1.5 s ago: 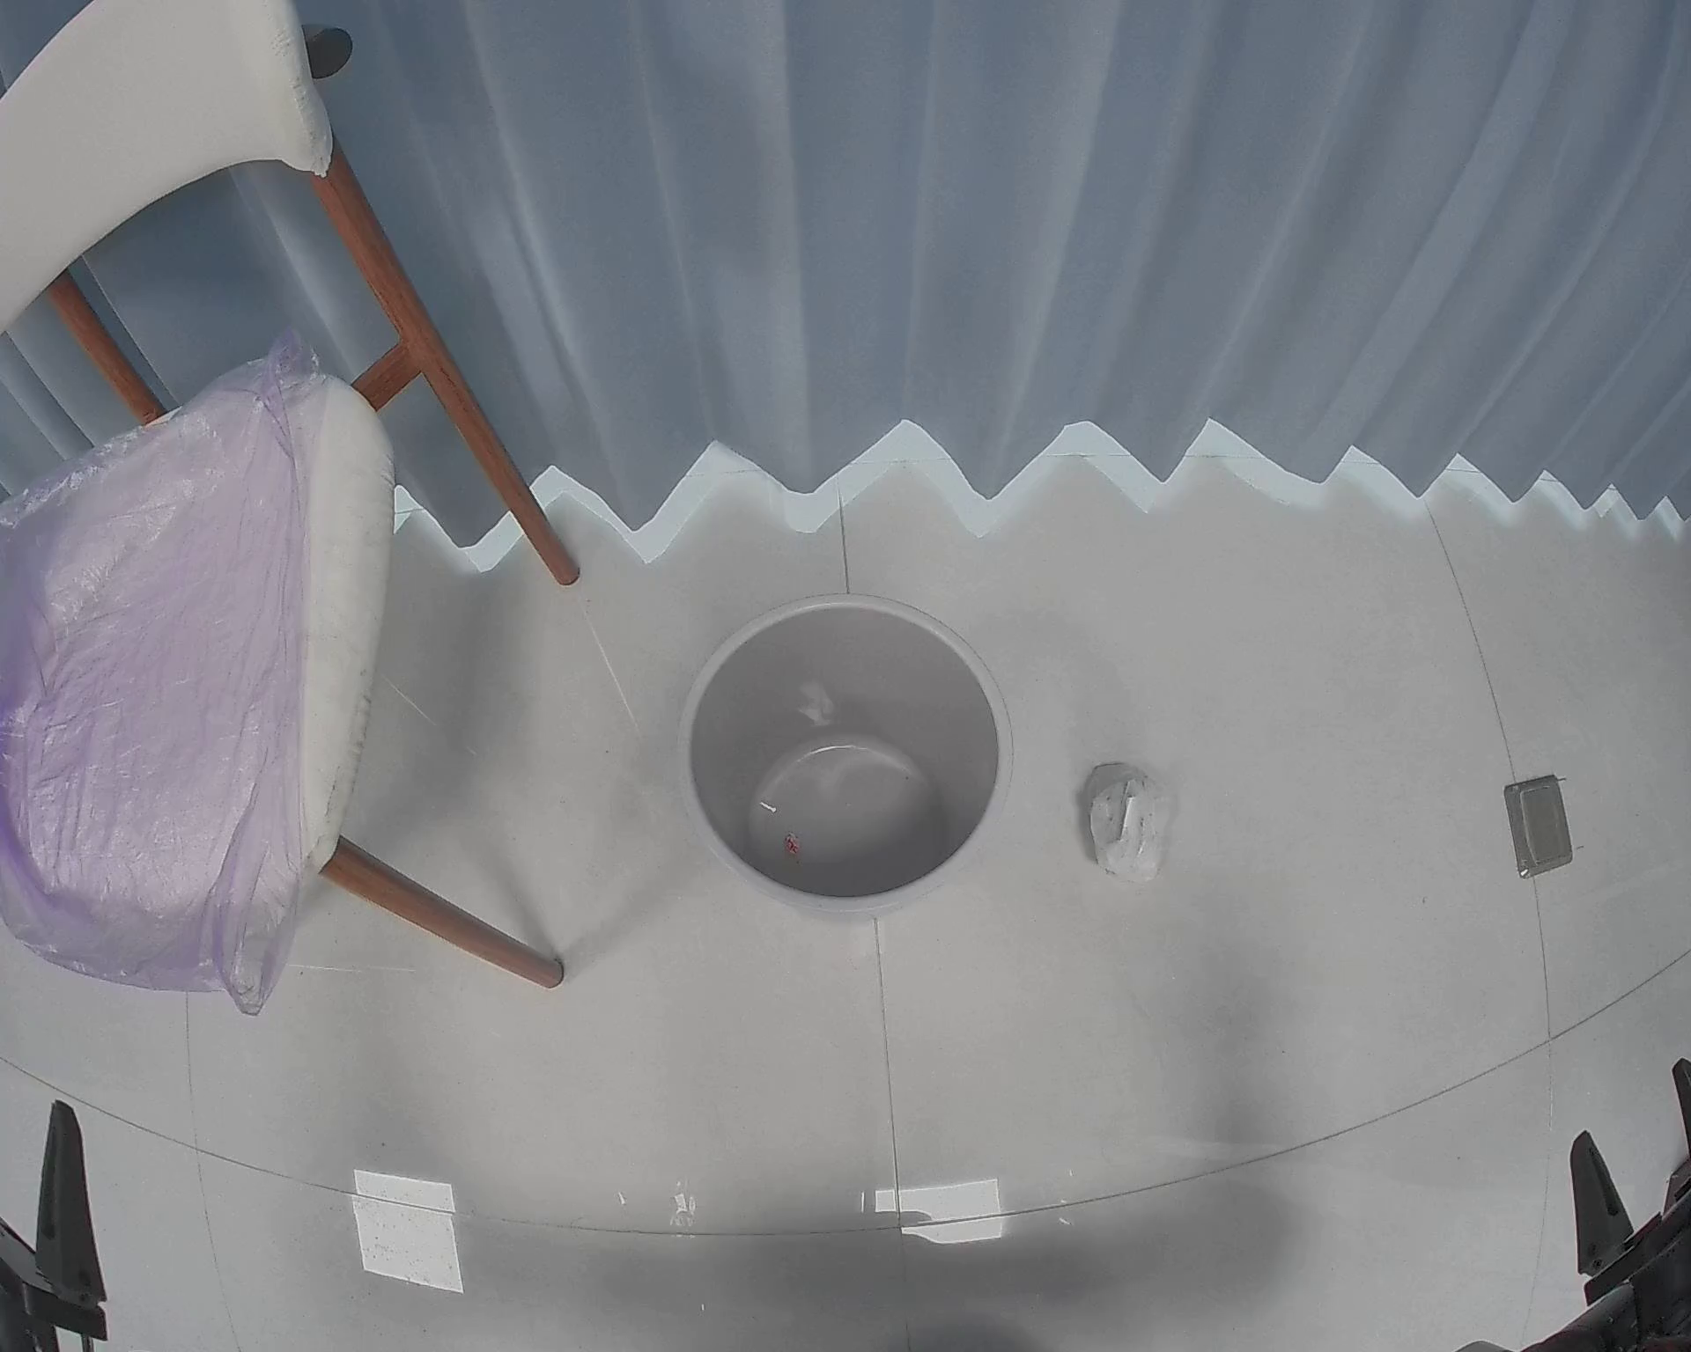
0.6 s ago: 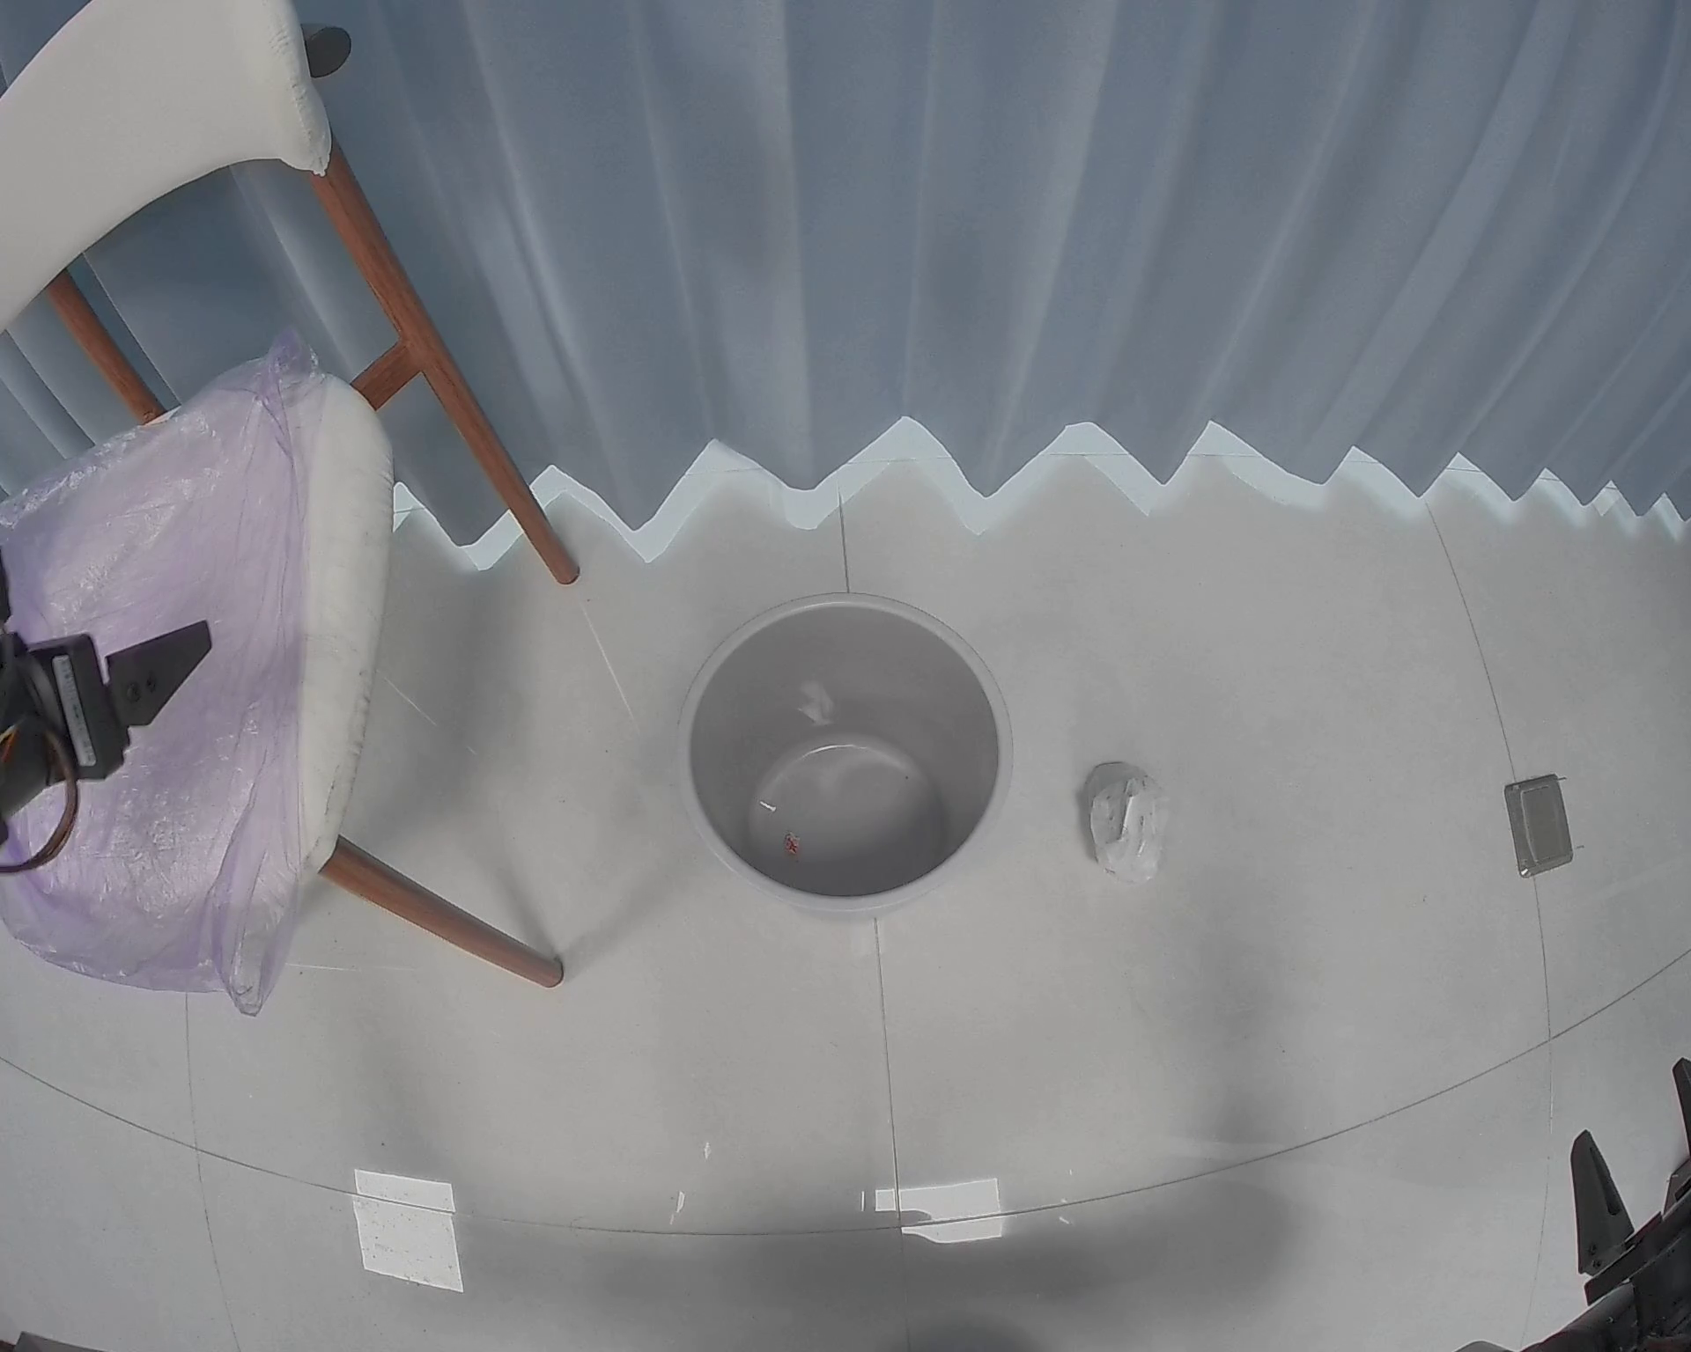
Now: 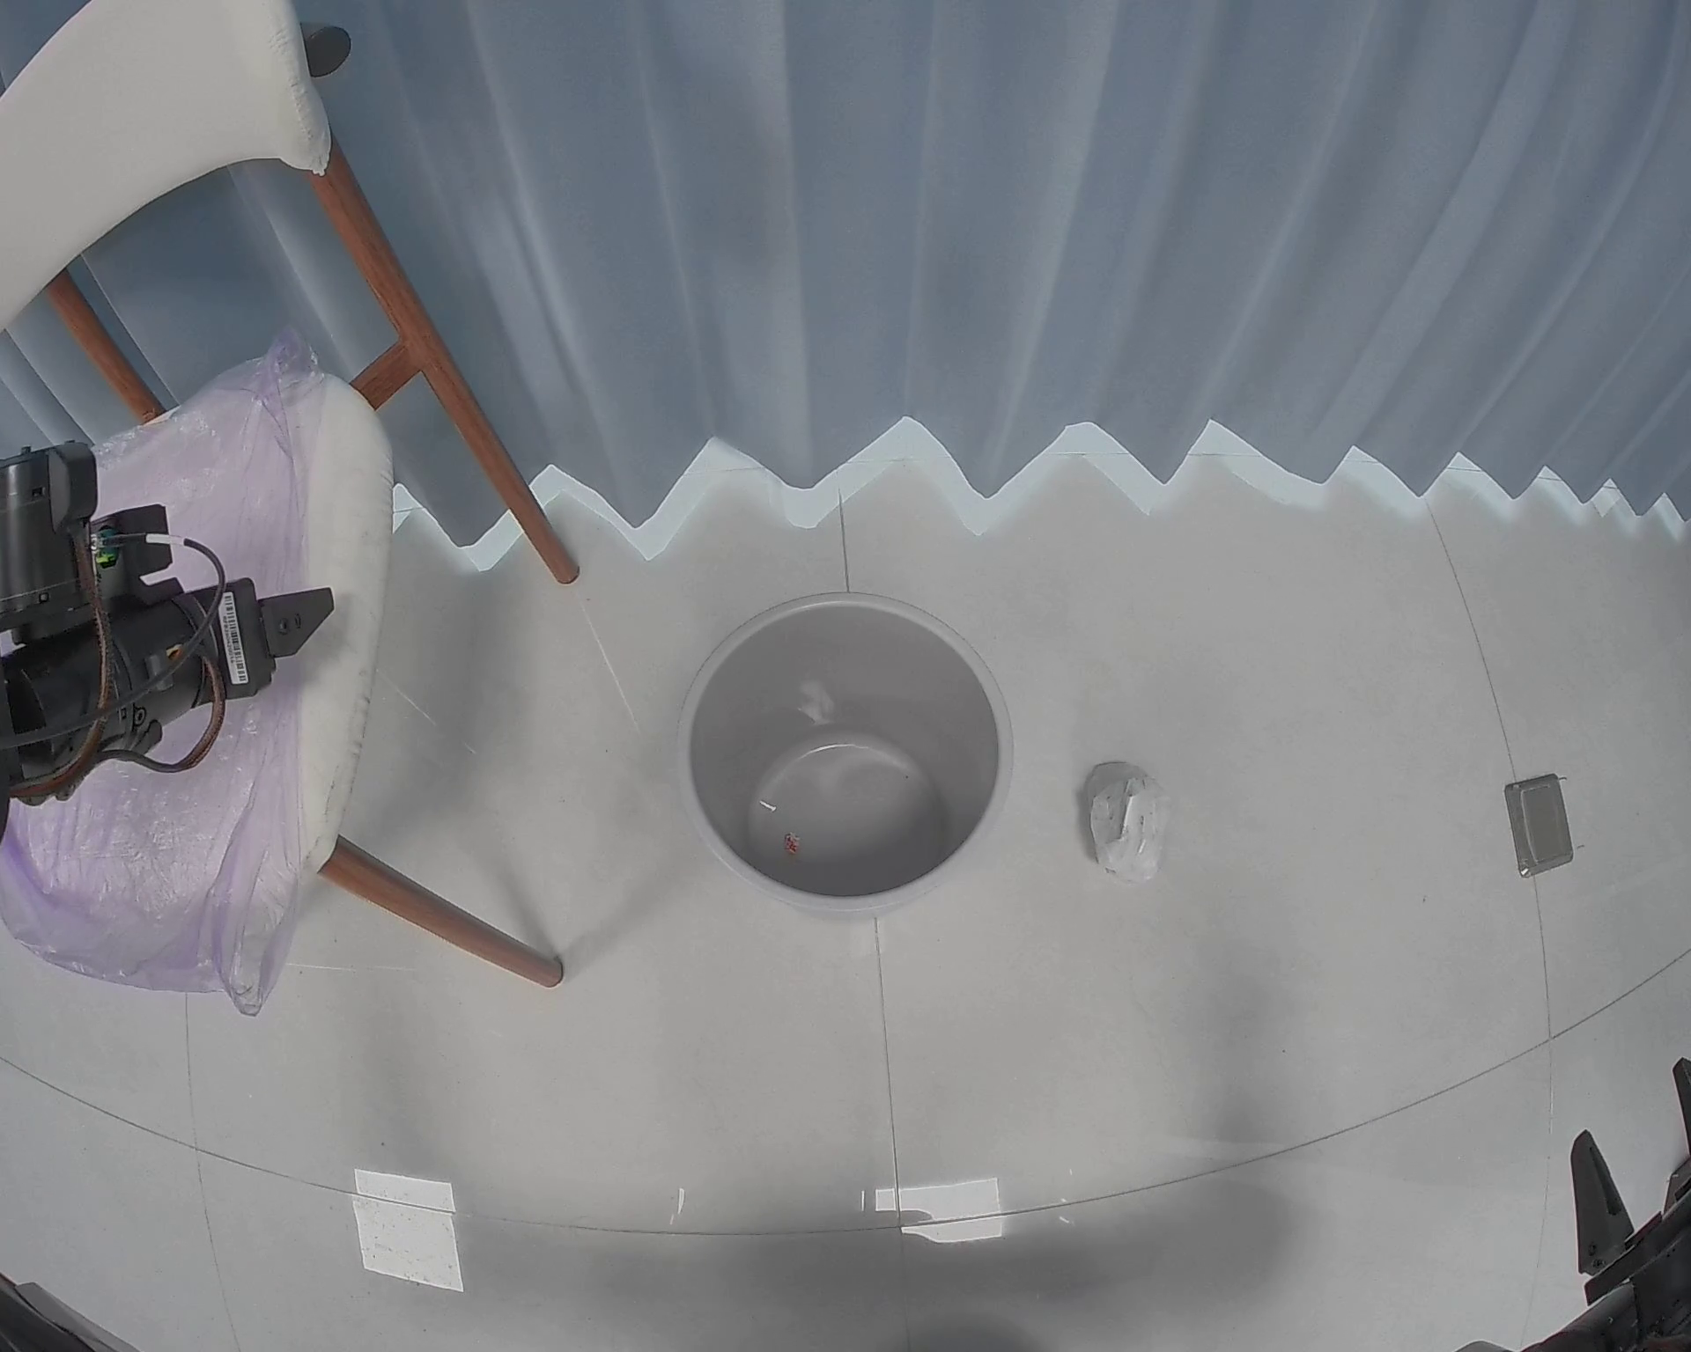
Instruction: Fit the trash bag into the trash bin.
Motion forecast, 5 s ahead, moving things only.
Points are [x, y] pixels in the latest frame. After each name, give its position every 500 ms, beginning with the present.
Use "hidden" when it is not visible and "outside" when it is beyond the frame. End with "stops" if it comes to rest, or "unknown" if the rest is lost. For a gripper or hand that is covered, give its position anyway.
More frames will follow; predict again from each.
purple plastic trash bag: [153, 687] [203, 682] [254, 678] [304, 673] [634, 682] [924, 713] [964, 702] [944, 657] [924, 682] [904, 692] [882, 691]
robot's left gripper: [239, 622] [237, 637] [233, 605] [322, 474] [702, 445] [1094, 443] [907, 540] [800, 570] [733, 693] [716, 714] [677, 759]
robot's right gripper: [1648, 1134] [1648, 1134] [1648, 1134] [1647, 1134] [1647, 1134] [1648, 1134] [1649, 1133] [1653, 1130] [1653, 1130] [1669, 1115] [1667, 973]

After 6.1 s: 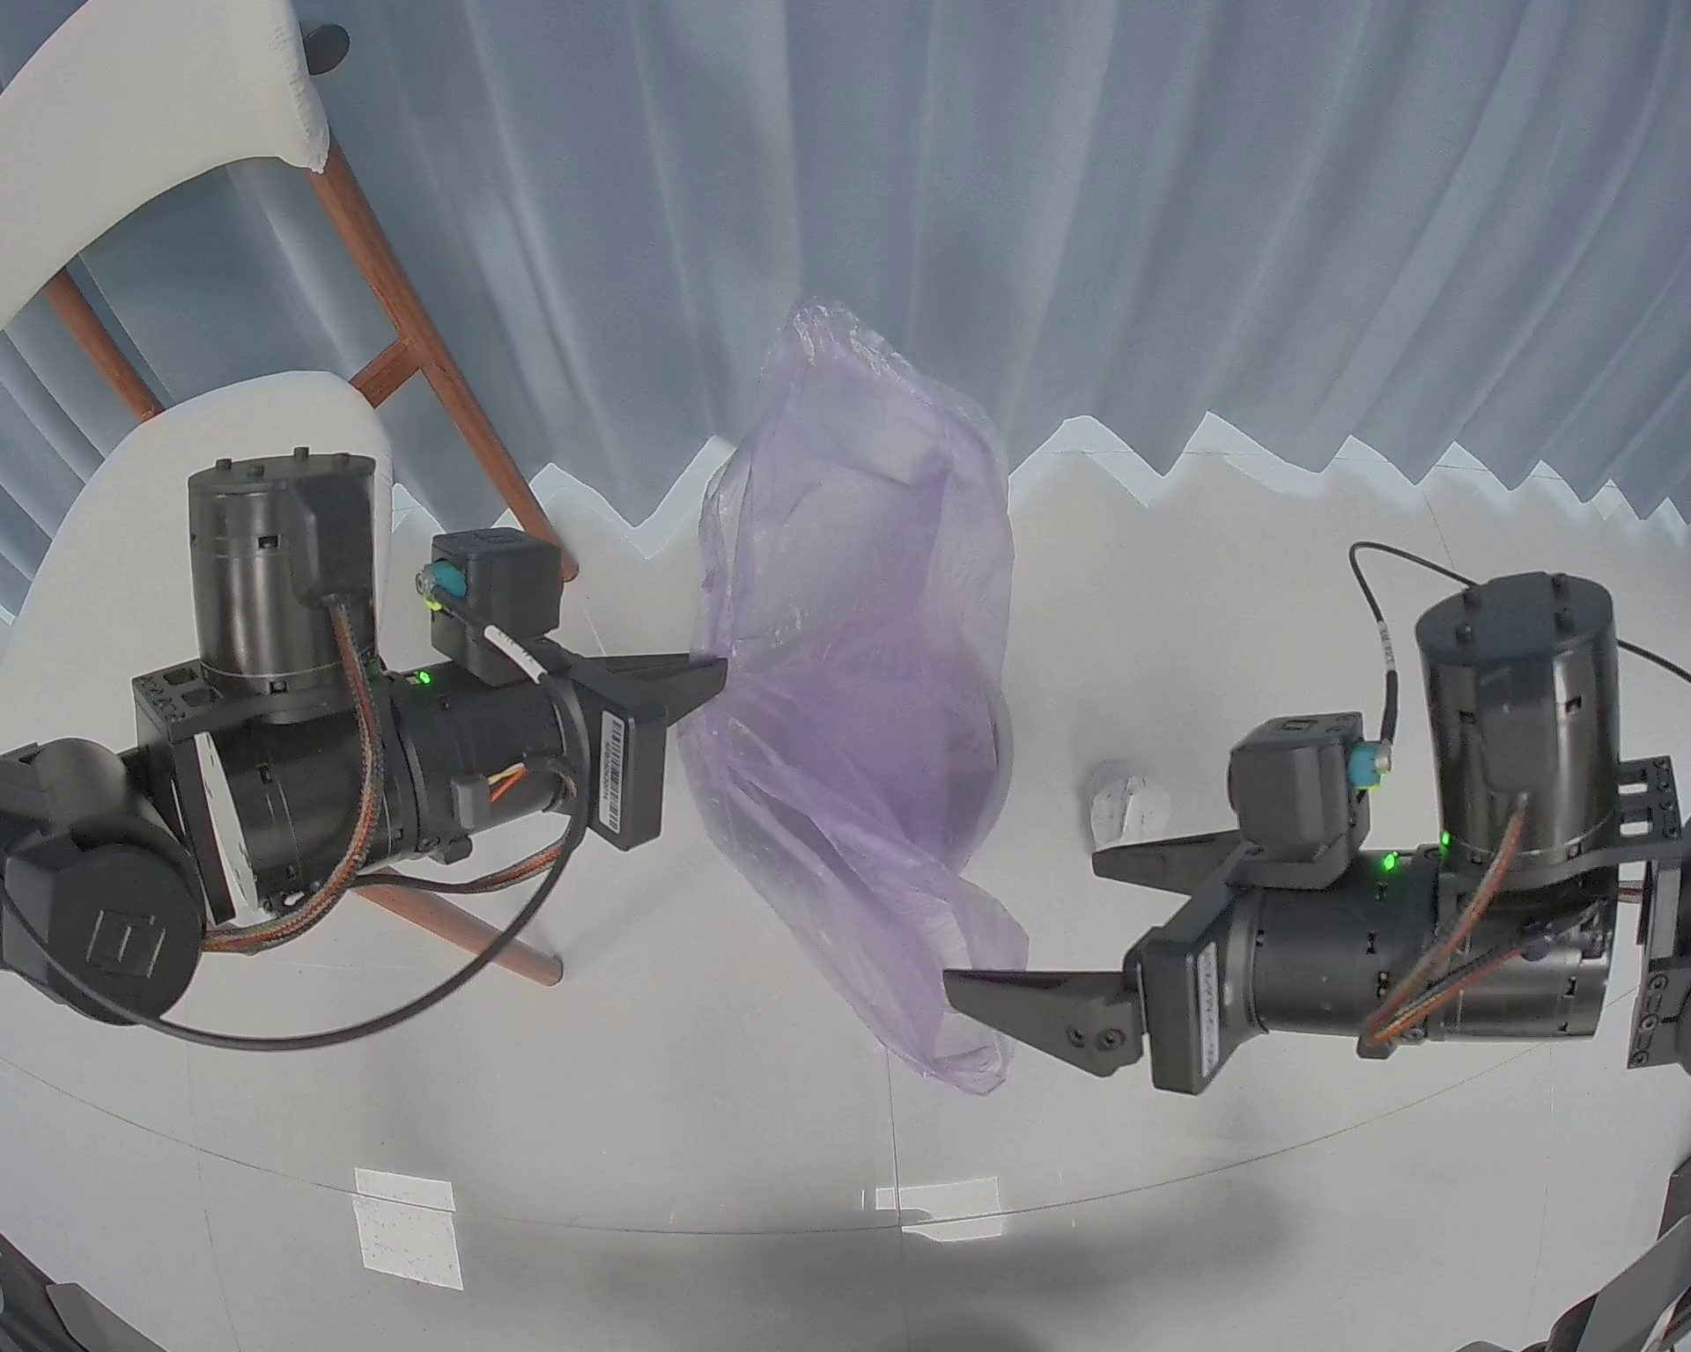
purple plastic trash bag: [861, 687] [858, 673] [824, 642] [765, 595] [776, 656] [831, 682] [893, 693] [937, 700] [953, 700] [967, 721] [964, 726]
robot's left gripper: [677, 681] [671, 686] [609, 673] [492, 645] [466, 575] [466, 463] [554, 522] [600, 452] [691, 420] [729, 540] [668, 674]
robot's right gripper: [1089, 933] [1056, 902] [940, 806] [792, 694] [892, 766] [1063, 829] [1118, 812] [1115, 835] [1120, 843] [1113, 884] [1115, 903]

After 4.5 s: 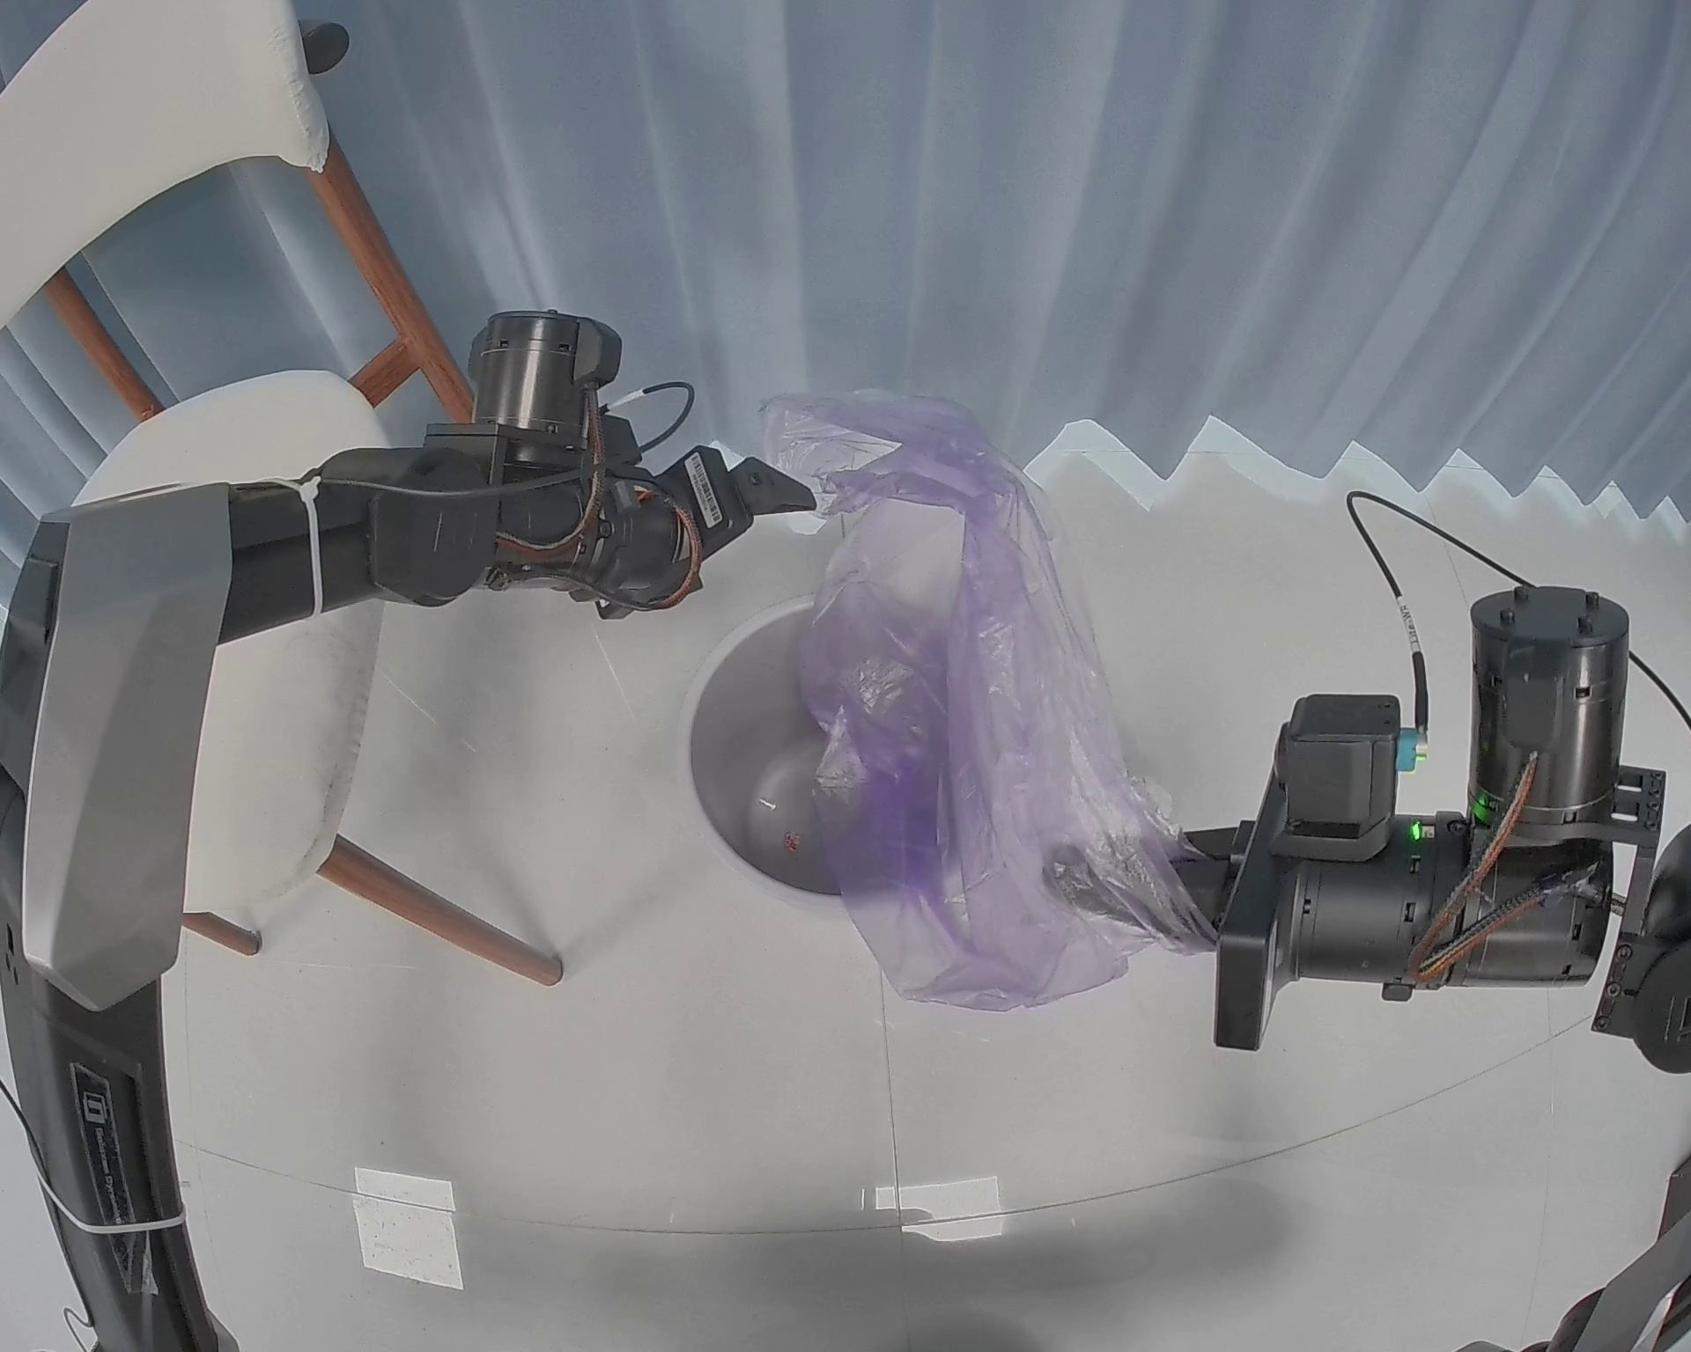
purple plastic trash bag: [967, 721] [964, 726] [967, 726] [972, 729] [978, 729] [978, 729] [980, 734] [978, 734] [965, 712] [902, 636] [818, 656]
robot's left gripper: [729, 540] [668, 674] [565, 821] [628, 511] [615, 455] [666, 516] [709, 488] [753, 457] [747, 432] [661, 397] [601, 562]
robot's right gripper: [1113, 884] [1115, 903] [1132, 918] [1147, 922] [1160, 923] [1161, 921] [1158, 932] [1141, 953] [1138, 951] [1066, 790] [963, 722]

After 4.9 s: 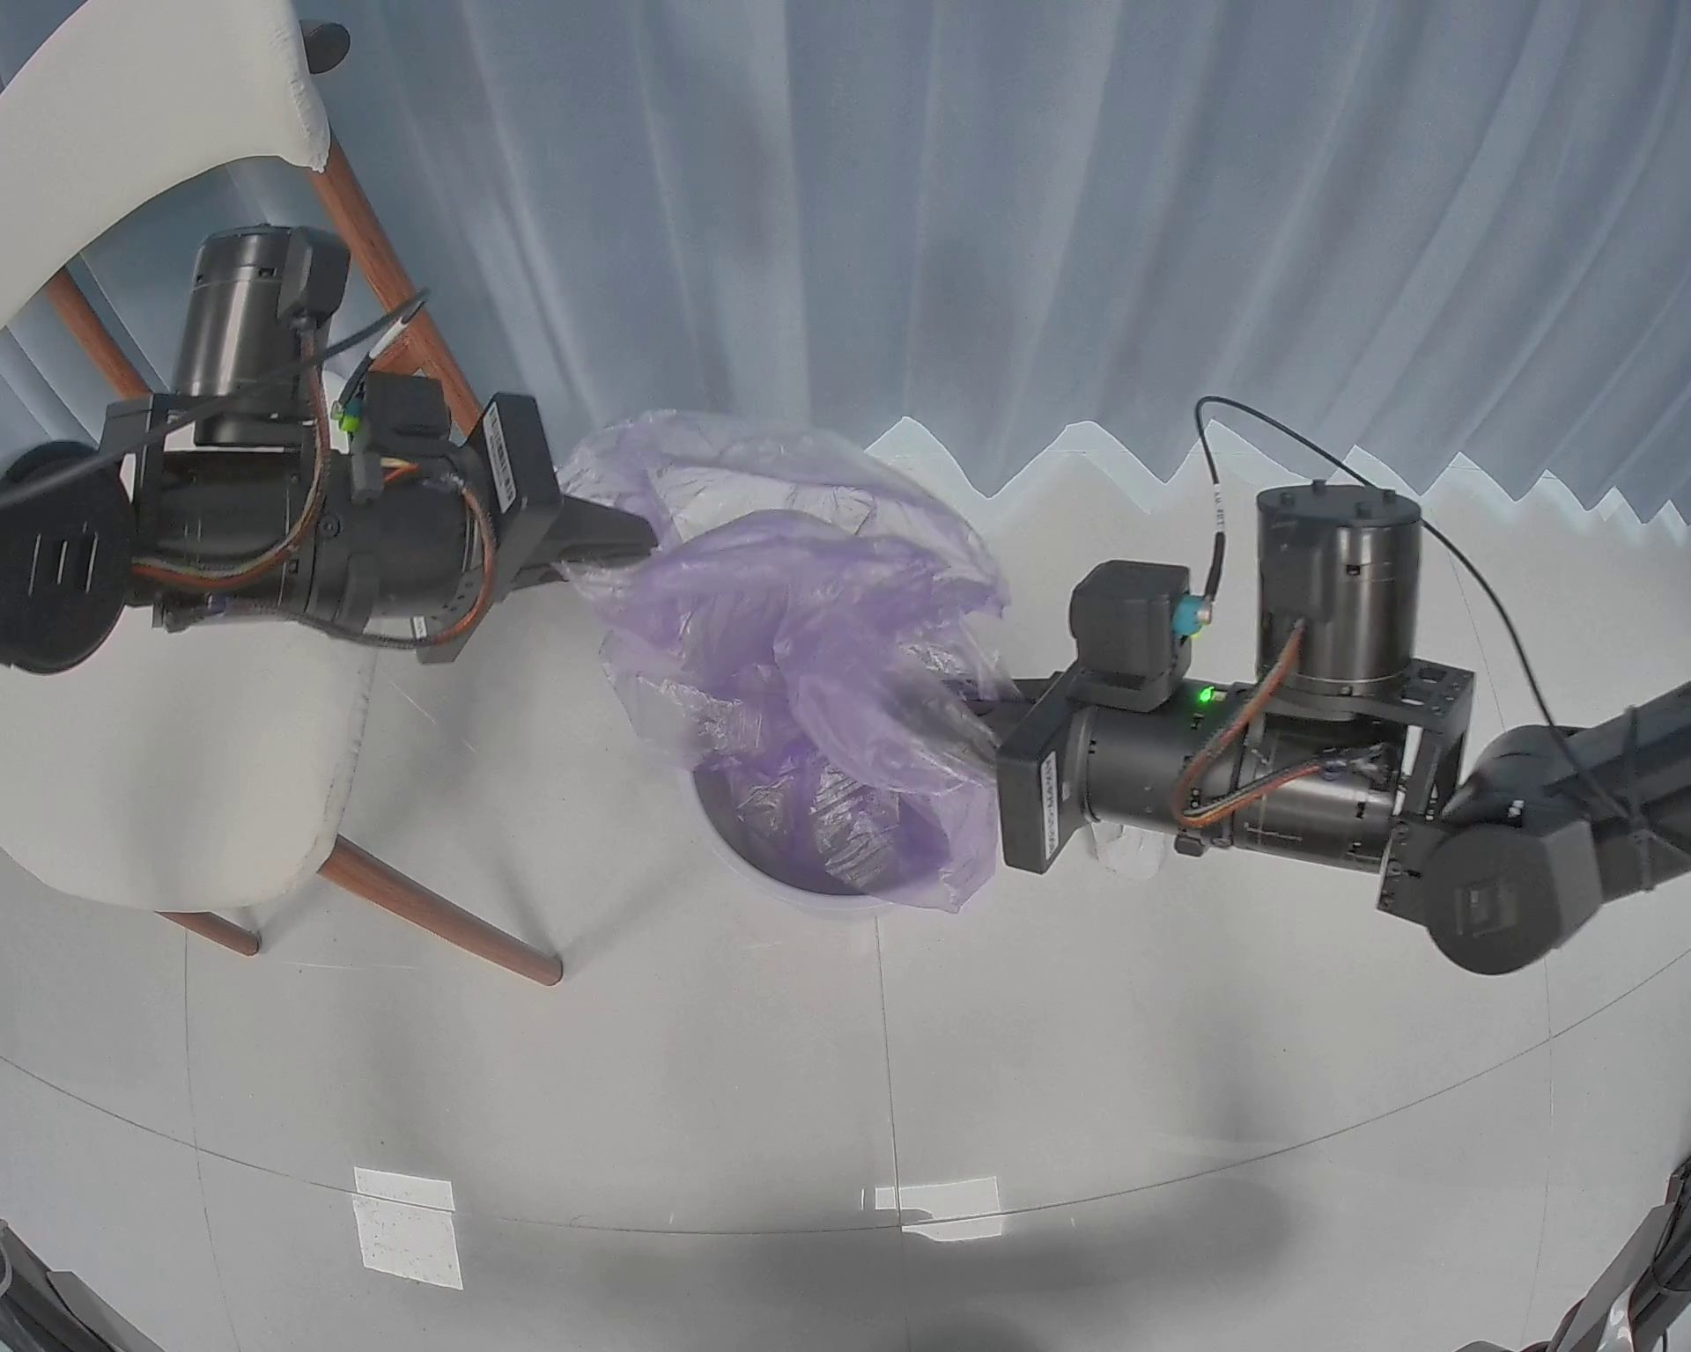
purple plastic trash bag: [808, 647] [872, 688] [966, 701] [910, 682] [824, 685] [800, 698] [861, 688] [920, 672] [906, 689] [881, 717] [850, 754]
robot's left gripper: [606, 542] [752, 517] [859, 587] [623, 614] [595, 645] [583, 608] [836, 639] [853, 715] [737, 724] [619, 683] [570, 737]
robot's right gripper: [948, 720] [1087, 755] [1233, 738] [1186, 700] [998, 628] [873, 614] [1055, 620] [1186, 611] [1151, 713] [1123, 804] [1095, 921]

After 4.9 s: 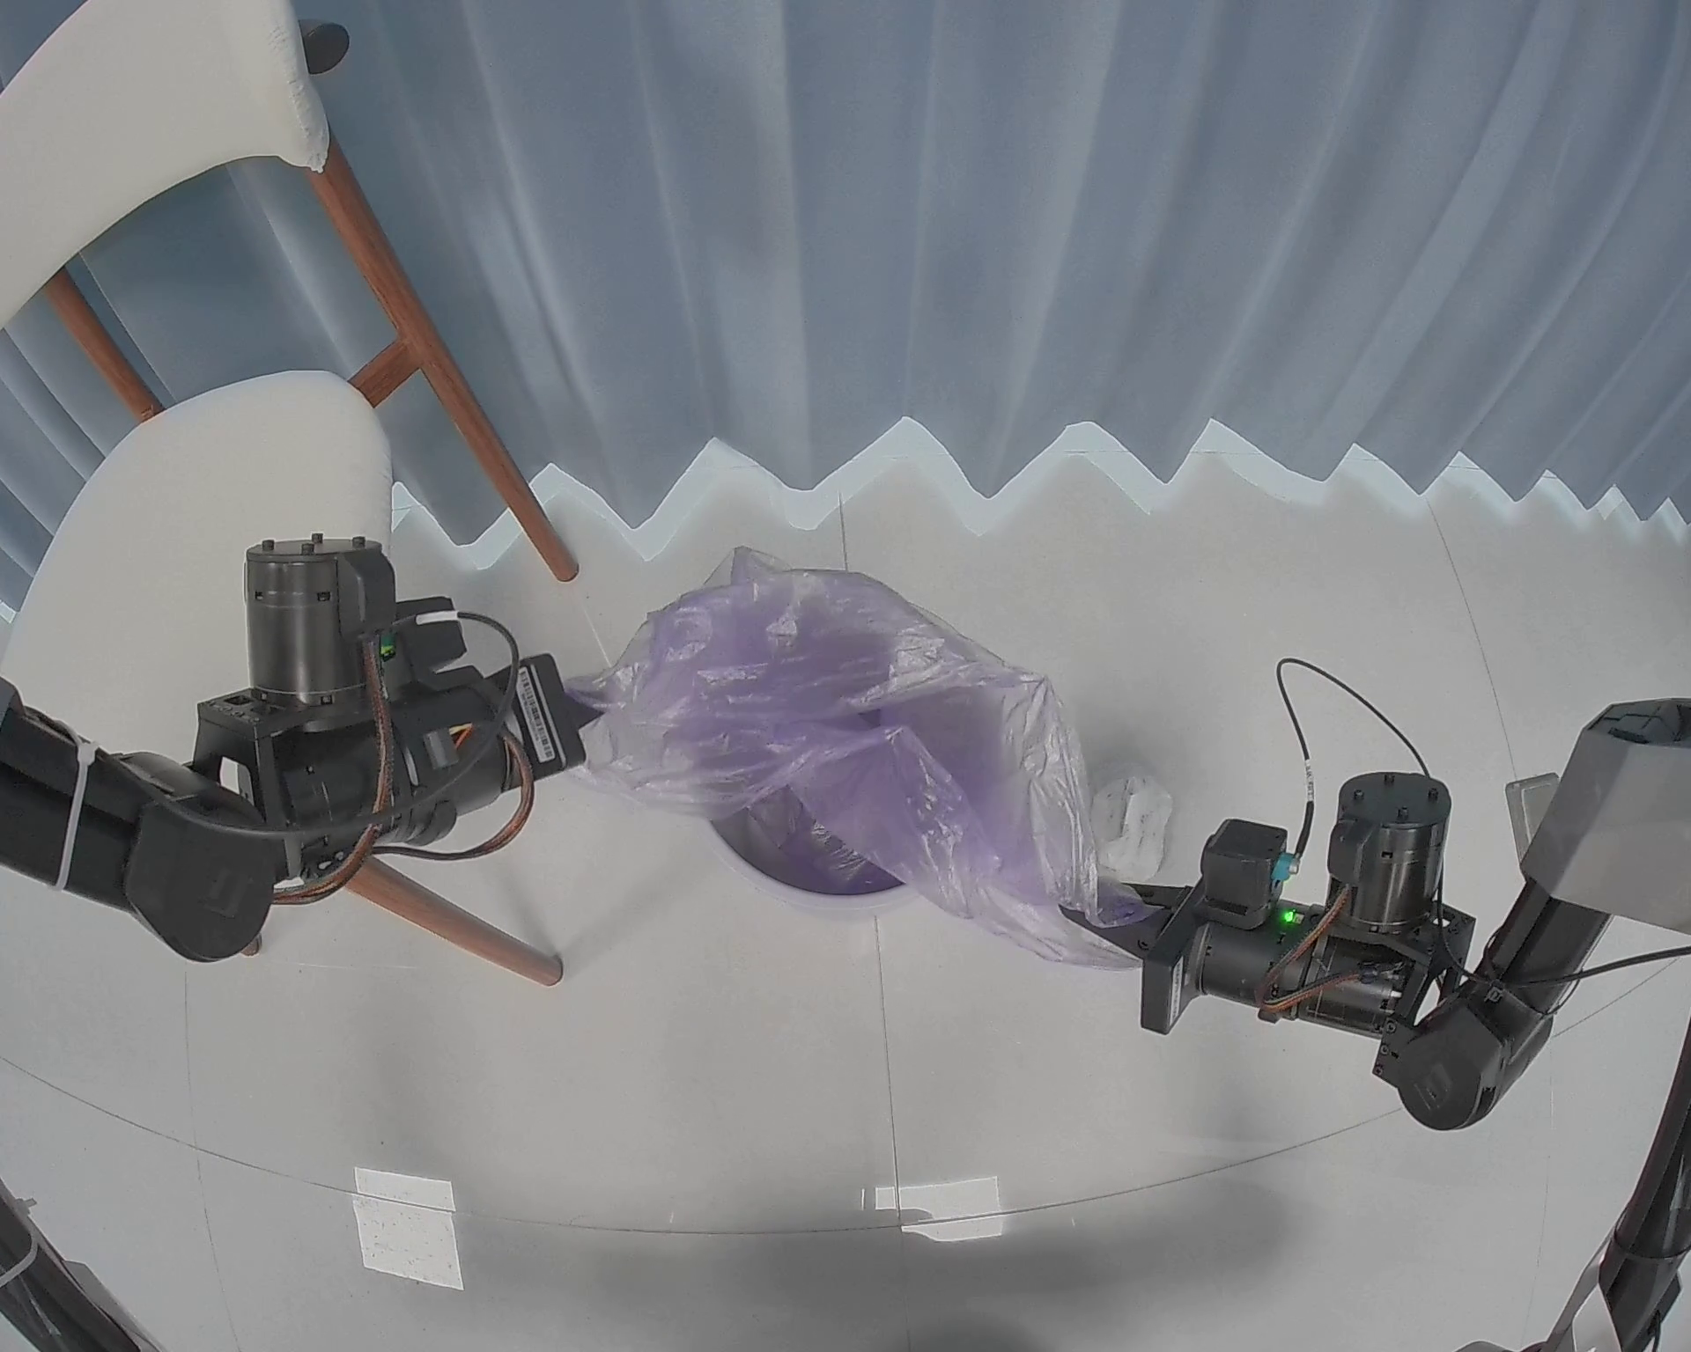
purple plastic trash bag: [859, 742] [814, 800] [808, 821] [822, 807] [835, 793] [854, 766] [867, 743] stops
robot's left gripper: [575, 713] [535, 784] [549, 835] [580, 751] [592, 694] [618, 691] [625, 622] [640, 585] [654, 582] [641, 594] [635, 591]
robot's right gripper: [1102, 911] [1059, 954] [1055, 986] [1046, 934] [1105, 811] [1166, 741] [1185, 721] [1181, 871] [1099, 920] [1095, 865] [1098, 872]

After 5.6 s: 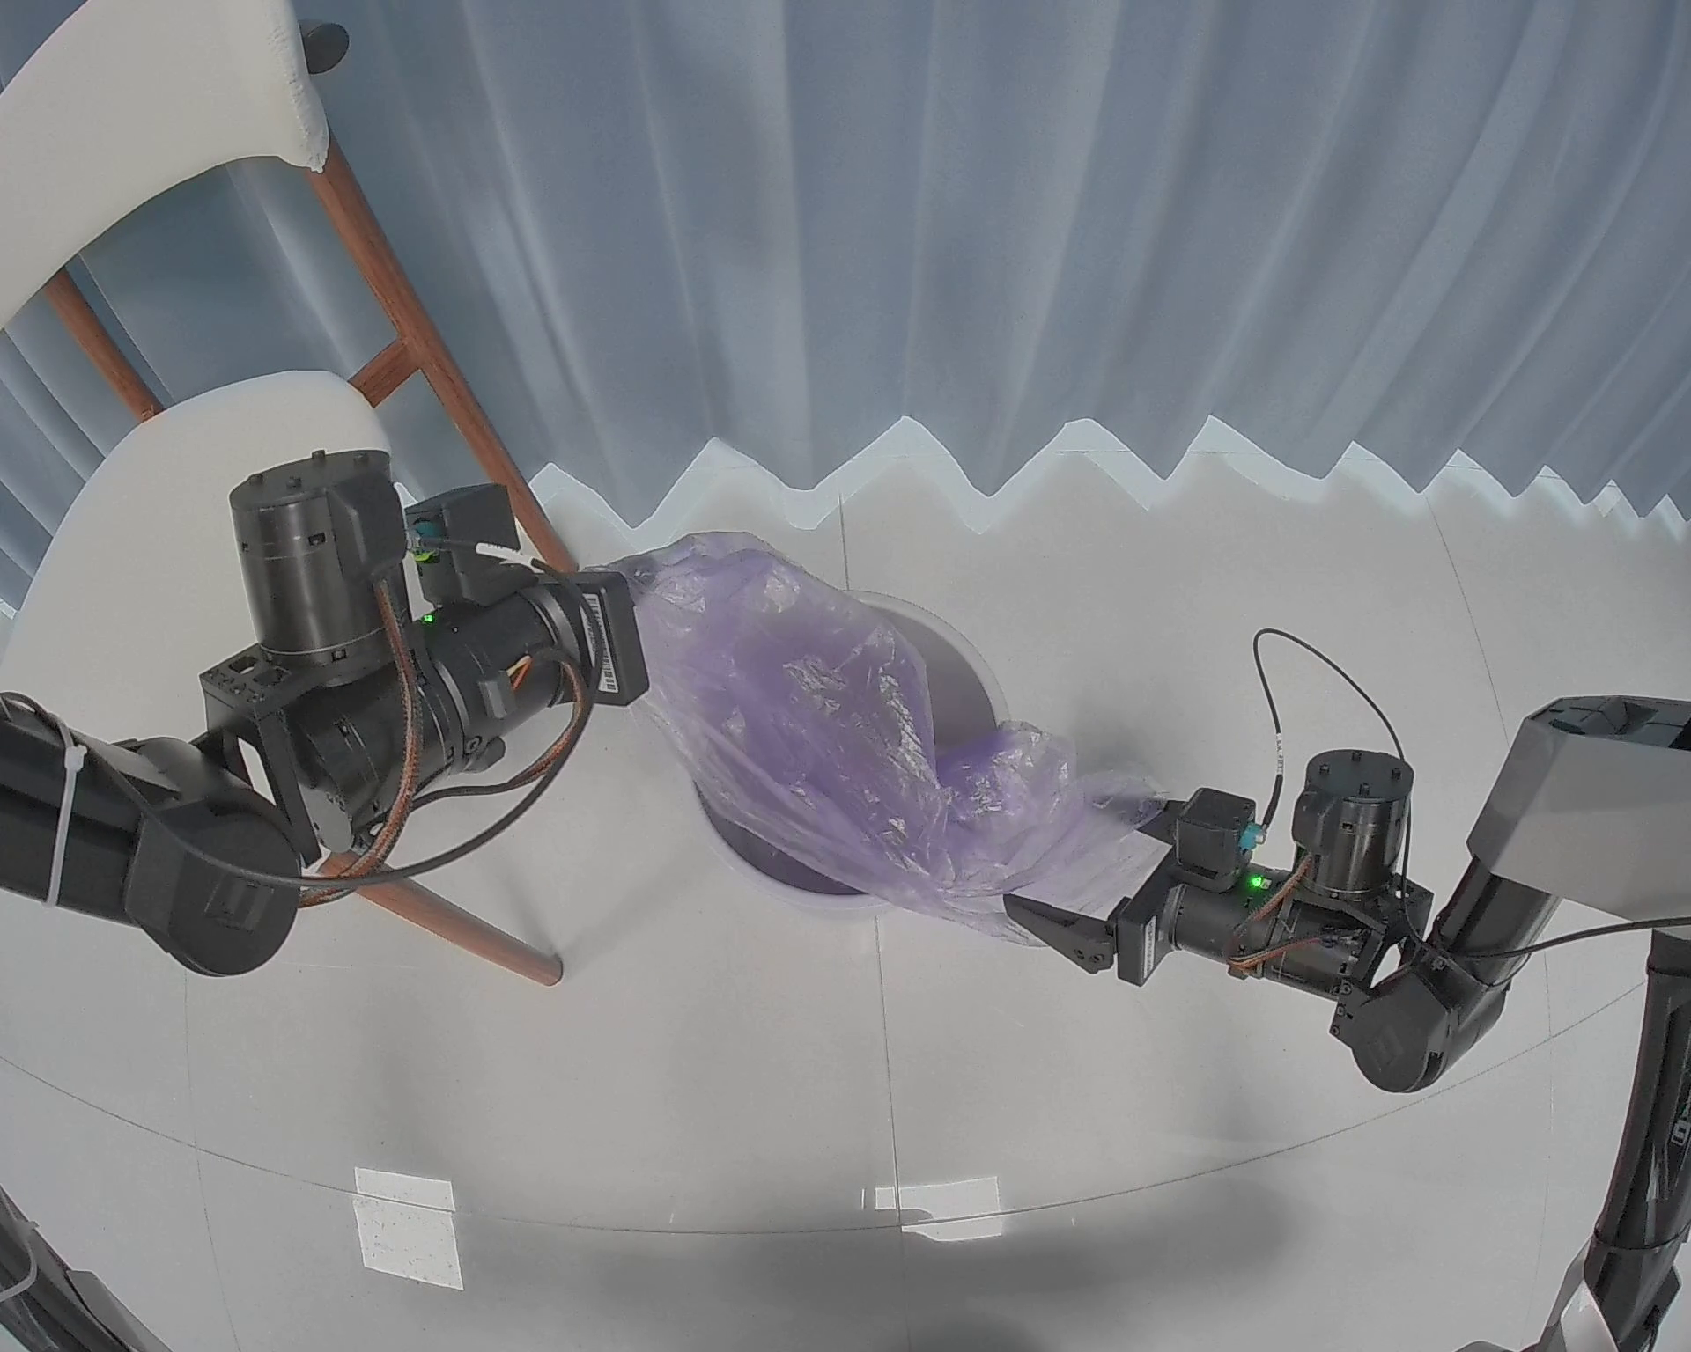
purple plastic trash bag: [864, 739] [864, 749] [869, 751] [864, 745] [849, 740] [842, 742] [838, 782] [832, 864] [827, 945] [819, 994] [814, 1011]
gray round trash bin: [845, 755] [845, 755] [845, 755] [845, 755] [845, 755] [852, 784] [872, 864] [898, 957] [925, 1051] [946, 1101] [956, 1114]
robot's left gripper: [618, 584] [630, 603] [655, 635] [653, 637] [634, 637] [630, 657] [634, 647] [580, 760] [559, 794] [372, 920] [216, 864]
robot's right gripper: [1087, 866] [1065, 847] [1057, 807] [1033, 772] [1004, 798] [996, 802] [1053, 755] [1127, 830] [1129, 946] [1135, 978] [1160, 1004]

